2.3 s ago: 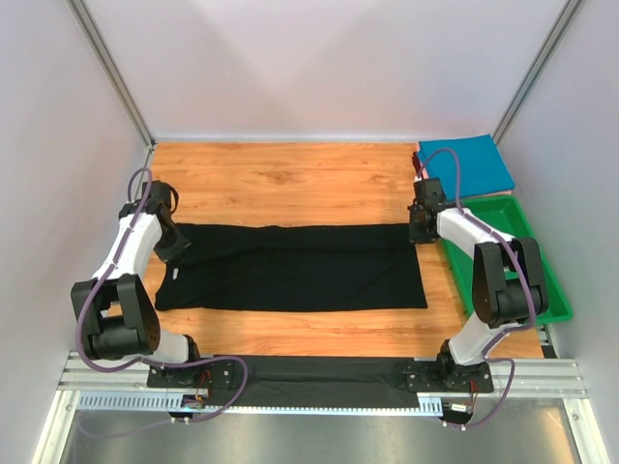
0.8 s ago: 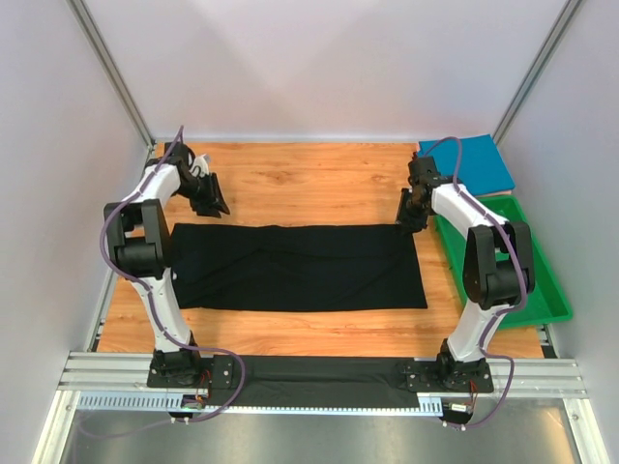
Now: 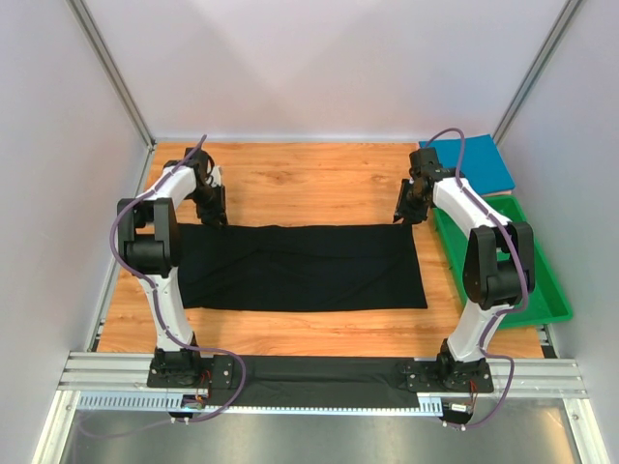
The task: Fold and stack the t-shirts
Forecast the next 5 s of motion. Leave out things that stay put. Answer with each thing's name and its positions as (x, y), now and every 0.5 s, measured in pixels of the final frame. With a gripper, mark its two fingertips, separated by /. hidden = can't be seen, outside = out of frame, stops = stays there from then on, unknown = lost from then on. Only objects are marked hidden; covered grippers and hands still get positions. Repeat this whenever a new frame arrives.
robot's left gripper: (222, 227)/(228, 226) (222, 227)/(227, 226) (228, 228)/(228, 228) (230, 237)/(230, 237) (238, 268)/(238, 268) (233, 273)/(242, 271) (183, 276)/(193, 271) (182, 270)/(190, 264) (175, 274)/(178, 271) (181, 274)/(184, 271) (183, 276)/(187, 271)
robot's right gripper: (396, 221)/(402, 223) (396, 221)/(402, 223) (398, 222)/(404, 224) (403, 222)/(409, 224) (403, 233)/(411, 235) (400, 233)/(407, 236) (376, 237)/(384, 239) stops

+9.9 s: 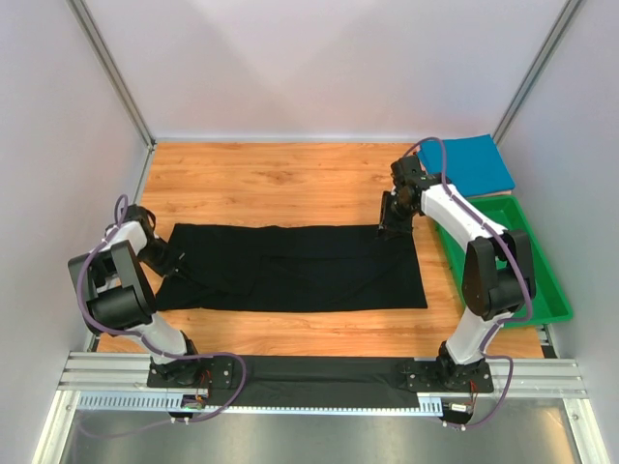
robot's left gripper: (185, 277)/(188, 273) (185, 271)/(185, 271) (182, 280)/(182, 280) (181, 280)/(181, 280) (182, 280)/(182, 280) (180, 289)/(180, 289) (178, 295)/(178, 295) (190, 311)/(190, 311) (191, 307)/(191, 307) stops
robot's right gripper: (379, 236)/(386, 237) (380, 234)/(387, 236) (379, 234)/(386, 236) (377, 235)/(384, 236) (377, 235)/(384, 237) (376, 237)/(383, 238) (340, 246)/(348, 248) (275, 268)/(284, 270) (253, 282)/(261, 284) (255, 293)/(262, 294) (253, 293)/(260, 294)

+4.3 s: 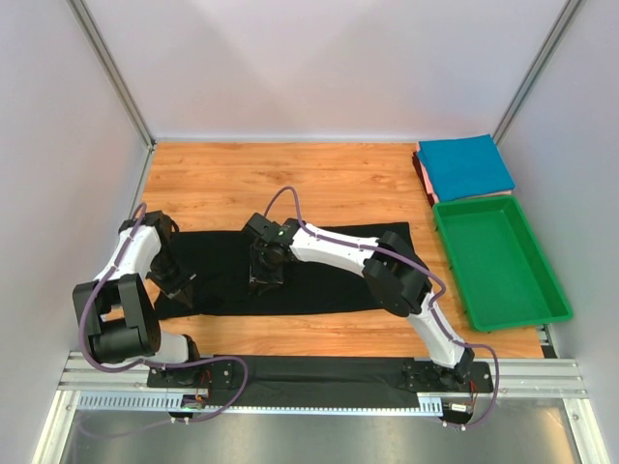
robot's left gripper: (190, 305)/(190, 305) (190, 304)/(190, 304) (191, 303)/(191, 303) (192, 302)/(192, 302) (188, 303)/(188, 303) (191, 307)/(191, 307) (180, 262)/(186, 258) (188, 226)/(192, 223) (186, 211)/(191, 208) (188, 208)/(193, 204) (194, 225)/(199, 222)
robot's right gripper: (252, 290)/(260, 291) (254, 293)/(261, 295) (249, 292)/(256, 294) (250, 292)/(250, 292) (267, 282)/(267, 282) (272, 291)/(273, 291) (282, 271)/(292, 272) (331, 261)/(343, 261) (385, 248)/(394, 250) (397, 249)/(407, 252) (412, 252)/(419, 253)

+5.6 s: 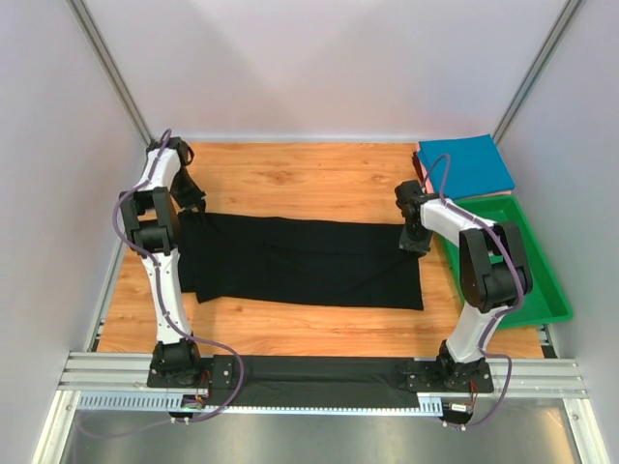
black t-shirt: (294, 261) (294, 246) (294, 246) (294, 243) (293, 240) (292, 241) (292, 243) (292, 242) (288, 240) stops
robot's left gripper: (198, 222)/(203, 219) (227, 175)/(232, 169) (219, 193)/(225, 188) (220, 191)/(226, 186) (216, 191)/(222, 185) (183, 214)/(191, 207) (173, 212)/(180, 205) (178, 196)/(178, 196) (186, 182)/(190, 173) (178, 216)/(189, 204) (271, 301)/(285, 291)
robot's right gripper: (411, 255)/(418, 257) (394, 256)/(406, 260) (391, 300)/(400, 302) (373, 331)/(382, 333) (356, 290)/(366, 290) (364, 311)/(372, 311) (365, 319)/(373, 318) (359, 321)/(359, 321) (313, 315)/(321, 313) (359, 275)/(371, 275) (375, 260)/(386, 262)

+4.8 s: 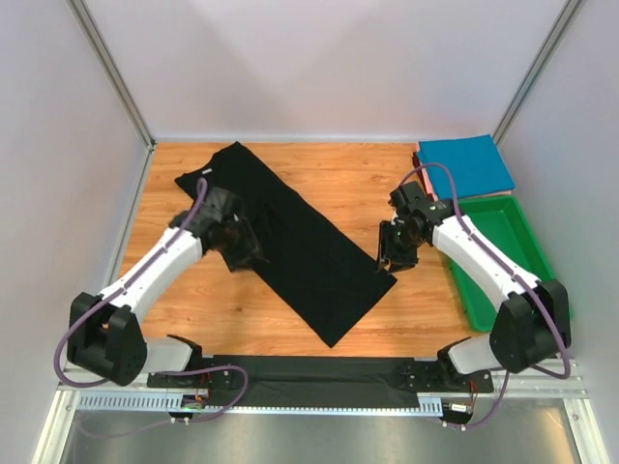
black t-shirt: (285, 240) (285, 240) (285, 240) (285, 240) (285, 240) (285, 240) (285, 240) (283, 243) (277, 251) (271, 259) (271, 259)
robot's left gripper: (251, 265)/(264, 256) (303, 321)/(320, 311) (319, 339)/(330, 333) (269, 351)/(279, 344) (308, 319)/(323, 309) (318, 340)/(329, 334) (323, 345)/(333, 339) (323, 349)/(323, 349) (274, 369)/(274, 369) (254, 373)/(268, 361) (267, 373)/(282, 360)
robot's right gripper: (376, 270)/(387, 271) (373, 257)/(383, 260) (377, 260)/(388, 262) (378, 260)/(389, 262) (376, 261)/(386, 264) (380, 259)/(390, 261) (384, 256)/(394, 258) (385, 259)/(395, 261) (369, 295)/(381, 297) (364, 317)/(376, 318) (360, 323)/(371, 324)

